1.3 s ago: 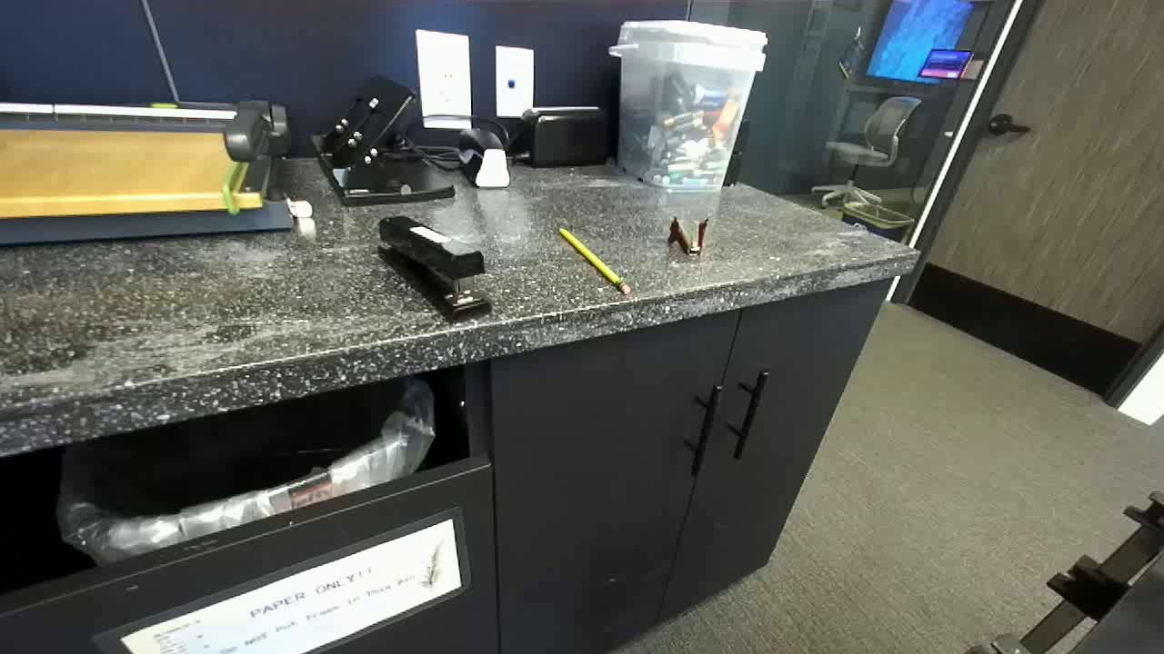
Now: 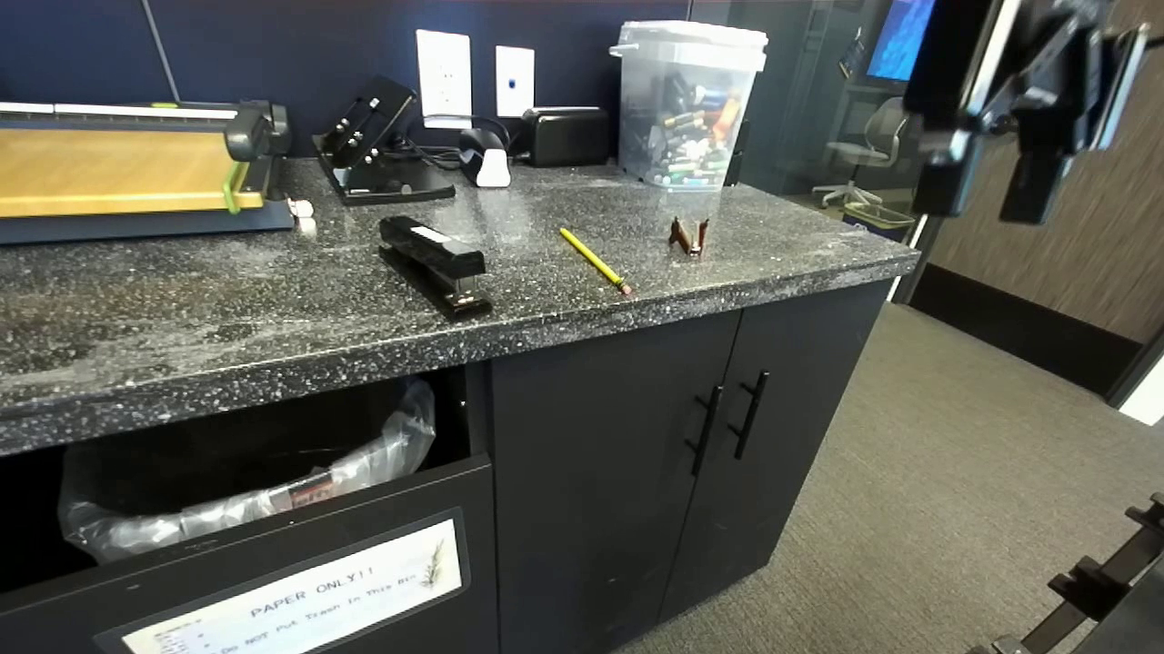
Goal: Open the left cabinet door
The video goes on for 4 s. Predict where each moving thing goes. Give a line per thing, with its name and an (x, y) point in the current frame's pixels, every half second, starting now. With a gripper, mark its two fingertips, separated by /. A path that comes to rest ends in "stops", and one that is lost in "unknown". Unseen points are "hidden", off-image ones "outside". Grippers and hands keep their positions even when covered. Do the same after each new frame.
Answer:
black cabinet door: (597, 487) (597, 487) (597, 487) (597, 487) (597, 487) (598, 488) (602, 492) (619, 507) (623, 512)
gripper: (1014, 224)/(929, 222) (860, 367)/(788, 377) (795, 435)/(731, 442) (738, 431)/(679, 429) (709, 410)/(662, 408) (702, 412)/(686, 412) (709, 422)/(700, 422) (736, 478)/(730, 478) (756, 489)/(734, 489)

